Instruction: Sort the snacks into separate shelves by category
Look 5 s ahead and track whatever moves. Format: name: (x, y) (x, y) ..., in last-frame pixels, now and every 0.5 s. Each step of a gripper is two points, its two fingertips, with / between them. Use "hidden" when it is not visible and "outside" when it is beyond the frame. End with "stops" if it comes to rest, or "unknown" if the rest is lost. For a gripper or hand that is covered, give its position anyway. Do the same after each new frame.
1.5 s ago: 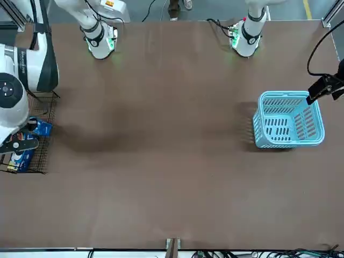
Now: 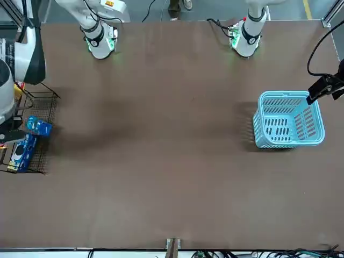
left gripper: (23, 126)/(21, 118) (18, 127)/(17, 119) (15, 128)/(14, 121) (14, 128)/(13, 121) (14, 128)/(13, 121) (15, 129)/(14, 122) (17, 131)/(16, 125) (24, 136)/(25, 129) (40, 138)/(41, 131) (48, 133)/(50, 126) (48, 127)/(49, 119)

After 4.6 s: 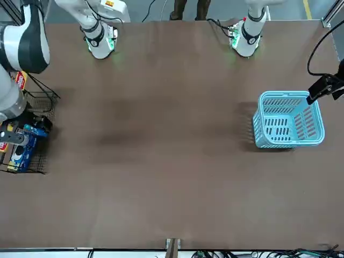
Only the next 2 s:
left gripper: (49, 132)/(52, 125) (47, 126)/(49, 117) (42, 119)/(43, 107) (42, 113)/(42, 101) (45, 111)/(46, 98)

